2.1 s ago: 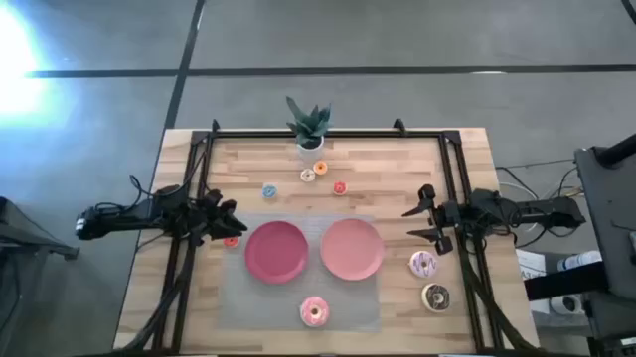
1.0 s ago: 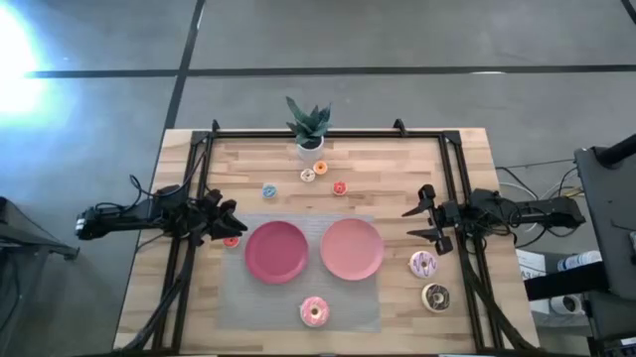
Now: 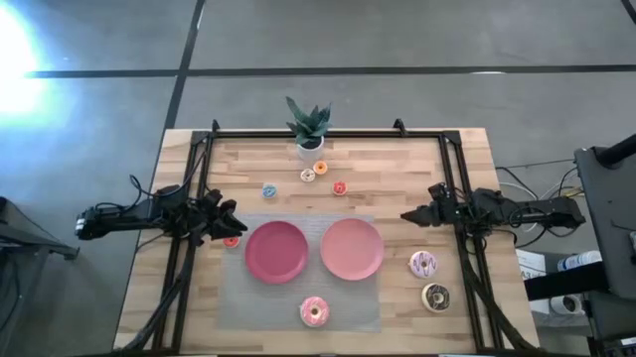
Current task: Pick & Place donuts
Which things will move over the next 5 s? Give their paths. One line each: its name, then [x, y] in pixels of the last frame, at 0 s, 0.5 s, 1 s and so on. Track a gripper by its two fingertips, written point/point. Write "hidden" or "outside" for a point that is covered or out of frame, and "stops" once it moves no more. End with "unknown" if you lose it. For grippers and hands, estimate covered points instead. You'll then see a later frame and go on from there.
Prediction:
large lavender striped donut: [423, 264] [423, 264] [423, 264] [423, 264] [423, 264] [423, 264] [399, 262] [364, 258] [361, 252] stops
robot's right gripper: [406, 214]/[401, 216] [405, 243]/[404, 239] [409, 250]/[412, 241] [419, 253]/[418, 241] [423, 260]/[419, 247] [425, 264]/[421, 254] [397, 262]/[397, 261] [360, 263]/[360, 262] [363, 260]/[363, 256] [367, 259]/[365, 244] [390, 264]/[384, 250]

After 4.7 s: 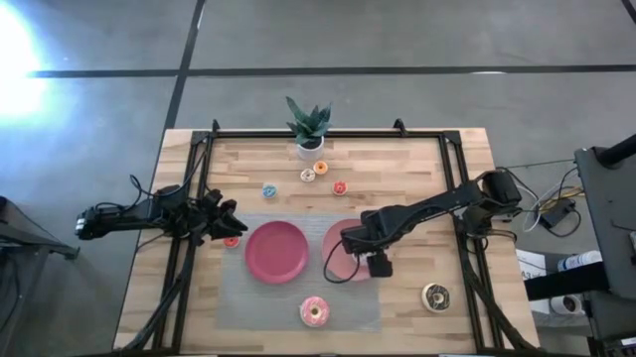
large chocolate donut: [435, 297] [435, 297] [435, 297] [435, 297] [435, 297] [427, 294] [394, 270] [354, 239] [341, 235] stops
robot's left gripper: [246, 231]/[243, 235] [246, 231]/[243, 235] [246, 231]/[243, 235] [246, 231]/[243, 235] [246, 231]/[243, 235] [246, 231]/[243, 235] [246, 231]/[243, 235] [246, 230]/[242, 236] [246, 230]/[243, 235] [246, 229]/[243, 231] [245, 216]/[242, 217]
robot's right gripper: [372, 258]/[370, 243] [408, 271]/[401, 258] [440, 291]/[433, 278] [436, 295]/[430, 281] [436, 297]/[430, 284] [434, 296]/[431, 288] [400, 275]/[400, 274] [353, 232]/[354, 232] [345, 242]/[348, 238] [348, 236]/[355, 227] [341, 232]/[349, 219]

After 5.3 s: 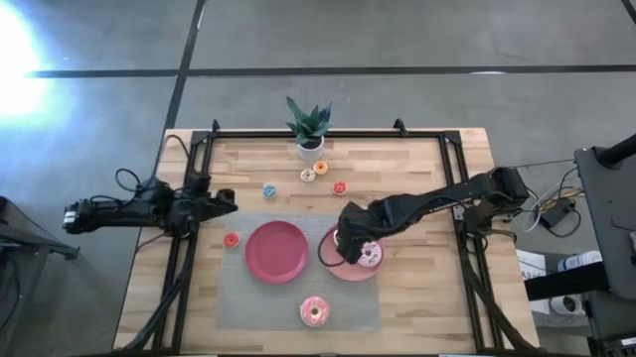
large pink donut: [314, 311] [314, 311] [314, 311] [315, 312] [315, 312] [316, 312] [318, 310] [339, 271] [347, 258] stops
robot's left gripper: [242, 210]/[236, 212] [280, 248]/[278, 254] [311, 286]/[310, 294] [316, 302]/[316, 310] [315, 299]/[315, 309] [316, 295]/[315, 310] [318, 298]/[318, 305] [340, 264]/[340, 265] [347, 246]/[348, 251] [334, 246]/[336, 254] [321, 235]/[324, 243]
robot's right gripper: [347, 239]/[356, 228] [378, 216]/[389, 206] [397, 211]/[407, 201] [406, 208]/[416, 198] [403, 210]/[412, 199] [401, 210]/[409, 199] [401, 209]/[409, 198] [402, 207]/[410, 195] [402, 205]/[411, 193] [402, 204]/[411, 193] [373, 209]/[382, 200]

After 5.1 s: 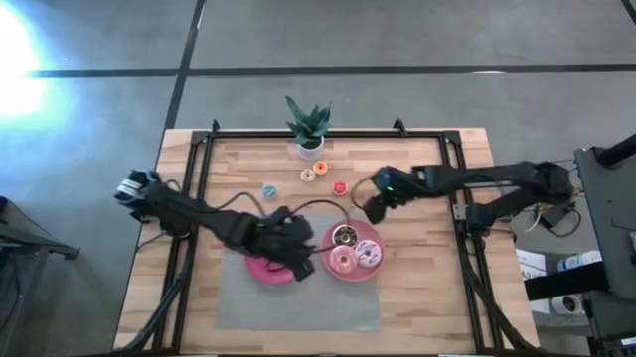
small red sprinkled donut: [340, 187] hidden hidden hidden [315, 211] [295, 249] [289, 258] [295, 253] stops
robot's left gripper: [312, 234]/[316, 242] [285, 226]/[289, 232] [274, 221]/[277, 227] [274, 220]/[277, 226] [266, 219]/[270, 225] [259, 215]/[262, 220] [249, 222]/[253, 227] [227, 231]/[232, 236] [225, 239]/[230, 244] [225, 234]/[231, 239] [233, 239]/[233, 240]
robot's right gripper: [365, 208]/[374, 201] [340, 191]/[349, 185] [338, 189]/[346, 183] [339, 191]/[343, 189] [318, 209]/[318, 209] [298, 246]/[298, 246] [294, 253]/[296, 248] [301, 243]/[304, 231] [316, 233]/[320, 221] stops

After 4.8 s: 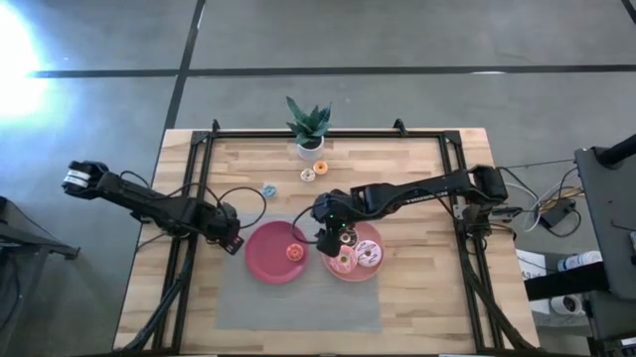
small pinkish-red donut: [231, 240] [250, 237] [283, 237] [286, 243] [287, 241] [289, 239] [292, 236] [289, 242] stops
robot's left gripper: [228, 237]/[233, 241] [255, 230]/[255, 230] [287, 237]/[287, 237] [282, 233]/[286, 240] [284, 228]/[288, 236] [286, 231]/[289, 239] [291, 232]/[295, 239] [281, 229]/[285, 237] [276, 213]/[281, 220] [270, 202]/[275, 207] [269, 200]/[275, 206]
robot's right gripper: [316, 236]/[320, 224] [317, 235]/[320, 223] [321, 231]/[324, 219] [323, 214]/[328, 203] [328, 192]/[335, 184] [303, 236]/[304, 227] [295, 245]/[295, 239] [295, 247]/[295, 243] [324, 186]/[326, 183] [320, 172]/[327, 169] [321, 170]/[328, 167]

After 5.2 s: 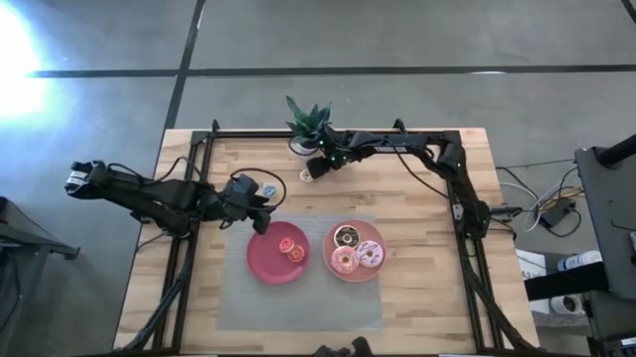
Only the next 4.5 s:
small orange donut: hidden hidden [318, 163] [318, 166] [316, 176] [314, 181] [315, 182] [317, 182] stops
robot's left gripper: [269, 200]/[275, 206] [269, 200]/[275, 205] [276, 189]/[280, 191] [290, 179]/[289, 177] [291, 175]/[285, 169] [311, 180]/[305, 173] [312, 181]/[306, 174] [315, 189]/[309, 182] [315, 188]/[309, 181] [316, 189]/[313, 186]
robot's right gripper: [321, 168]/[327, 166] [325, 169]/[325, 169] [319, 157]/[319, 157] [326, 162]/[326, 162] [323, 170]/[323, 170] [321, 180]/[321, 180] [321, 179]/[321, 179] [320, 176]/[320, 176] [319, 178]/[319, 178] [325, 178]/[325, 178]

